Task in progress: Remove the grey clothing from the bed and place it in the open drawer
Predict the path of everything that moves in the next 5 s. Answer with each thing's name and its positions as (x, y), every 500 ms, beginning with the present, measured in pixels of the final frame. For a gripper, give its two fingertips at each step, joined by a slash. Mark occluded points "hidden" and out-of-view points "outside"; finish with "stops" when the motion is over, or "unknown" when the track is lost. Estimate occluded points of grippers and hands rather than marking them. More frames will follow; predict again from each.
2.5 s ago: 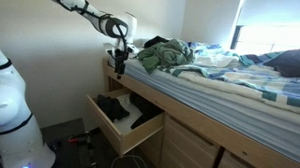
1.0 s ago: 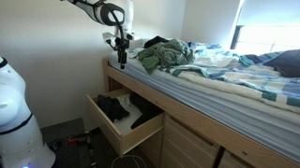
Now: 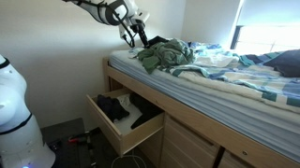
grey-green garment: (173, 53) (173, 53) (173, 53) (173, 53) (175, 53) (178, 51) (173, 44) (156, 43) (148, 44) (147, 44) (139, 43)
gripper: (149, 48)/(146, 40) (158, 54)/(158, 45) (168, 56)/(171, 46) (173, 62)/(177, 52) (181, 58)/(182, 54) (186, 43)/(187, 41) (182, 17)/(182, 16) (157, 14)/(157, 13) (144, 20)/(144, 19) (144, 21)/(144, 20) (135, 20)/(135, 19)

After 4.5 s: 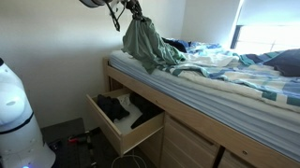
grey-green garment: (147, 44) (138, 43) (116, 34) (107, 31) (108, 46) (112, 68) (112, 86) (112, 96) (114, 101) (115, 102) (123, 109)
gripper: (144, 21)/(144, 20) (134, 19)/(134, 18) (118, 9)/(117, 8) (109, 4)/(109, 3) (114, 23)/(114, 22) (118, 46)/(118, 45) (117, 64)/(117, 64) (117, 75)/(117, 74) (118, 80)/(119, 79) (120, 80)/(120, 79) (127, 92)/(128, 91)

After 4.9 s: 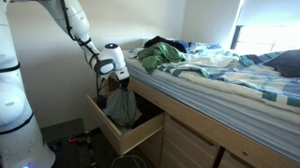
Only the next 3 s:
grey-green garment: (122, 108) (124, 114) (124, 116) (124, 117) stops
gripper: (127, 90)/(127, 89) (128, 103)/(128, 102) (121, 109)/(122, 108) (118, 113)/(118, 112) (123, 114)/(123, 113) (127, 114)/(128, 112) (130, 110)/(134, 105)

